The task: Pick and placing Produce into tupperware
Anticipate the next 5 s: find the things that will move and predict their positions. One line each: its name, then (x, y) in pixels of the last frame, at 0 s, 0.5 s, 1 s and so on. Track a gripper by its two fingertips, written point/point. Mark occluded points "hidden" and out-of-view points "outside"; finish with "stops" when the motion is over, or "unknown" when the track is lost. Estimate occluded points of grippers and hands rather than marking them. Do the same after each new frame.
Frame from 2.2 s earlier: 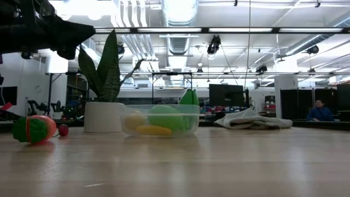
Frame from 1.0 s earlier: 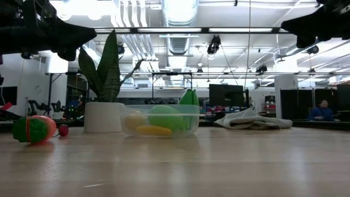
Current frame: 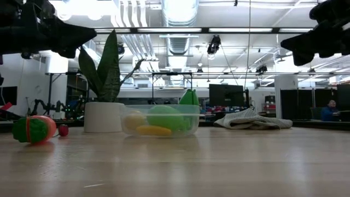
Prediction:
orange toy carrot with green top: (34, 130) (34, 130) (34, 130) (34, 130) (34, 130) (34, 130) (34, 130) (46, 129) (50, 130) (45, 130) (53, 122)
robot's left gripper: (95, 36)/(93, 35) outside outside outside (94, 37)/(73, 36) (74, 76)/(44, 77) (57, 102)/(21, 104) (63, 119)/(28, 122) (65, 125)/(28, 130) (64, 136)/(27, 141) (61, 133)/(39, 136)

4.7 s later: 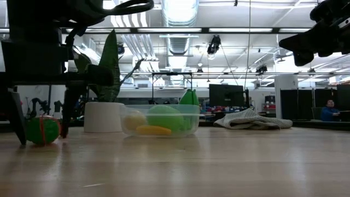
orange toy carrot with green top: (43, 130) (59, 116) (76, 101) (103, 89) (145, 81) (164, 89) (167, 108) hidden hidden hidden hidden
robot's left gripper: (65, 133)/(32, 138) (63, 132)/(40, 136) (73, 116)/(52, 120) (118, 82)/(101, 87) (160, 74)/(149, 80) (163, 89)/(153, 94) (168, 88)/(152, 95) (146, 83)/(128, 89) (90, 94)/(64, 97) (73, 116)/(49, 119) (78, 122)/(54, 124)

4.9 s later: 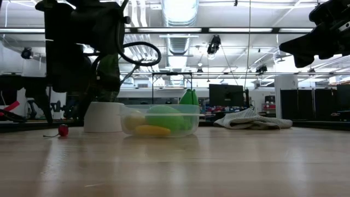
red cherry with stem: (63, 130) (63, 130) (63, 130) (66, 131) (75, 127) (98, 111) (133, 91) (147, 88) hidden hidden hidden
robot's left gripper: (79, 120)/(55, 123) (75, 130)/(52, 133) (81, 131)/(58, 133) (76, 132)/(63, 134) (80, 130)/(79, 131) (101, 111)/(100, 111) (133, 86)/(133, 86) (148, 85)/(147, 86) (151, 86)/(143, 94) (131, 75)/(116, 86) (62, 30)/(32, 21)

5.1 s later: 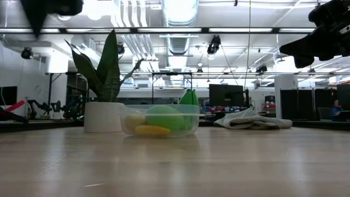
small pink toy fruit: hidden hidden hidden hidden hidden hidden hidden (1, 135) (86, 103) (138, 88) hidden
robot's left gripper: (38, 33)/(4, 19) outside outside outside outside outside outside outside (89, 103)/(86, 104) (149, 79)/(149, 81) (156, 82)/(153, 88)

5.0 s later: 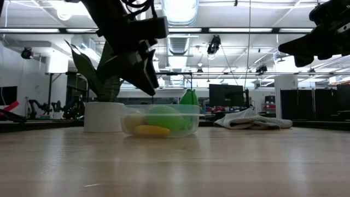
robot's left gripper: (156, 82)/(153, 88) (189, 36)/(187, 36) outside outside outside (69, 2)/(69, 2) (86, 39)/(86, 39) (85, 47)/(85, 47) (85, 47)/(85, 47) (85, 48)/(85, 48) (83, 46)/(83, 46)
robot's right gripper: (279, 49)/(279, 49) (279, 49)/(279, 49) (279, 50)/(279, 50) (280, 57)/(280, 57) (280, 57)/(280, 57) (280, 57)/(280, 57) (279, 58)/(279, 58) (278, 48)/(278, 48) (296, 22)/(296, 22) (281, 43)/(281, 43) (279, 49)/(279, 49)

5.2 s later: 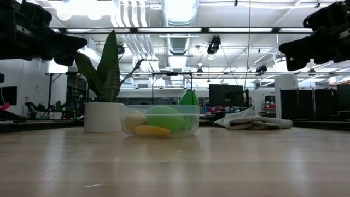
robot's right gripper: (279, 49)/(279, 49) (279, 49)/(279, 49) (279, 50)/(279, 50) (278, 54)/(278, 54) (276, 57)/(276, 57) stops

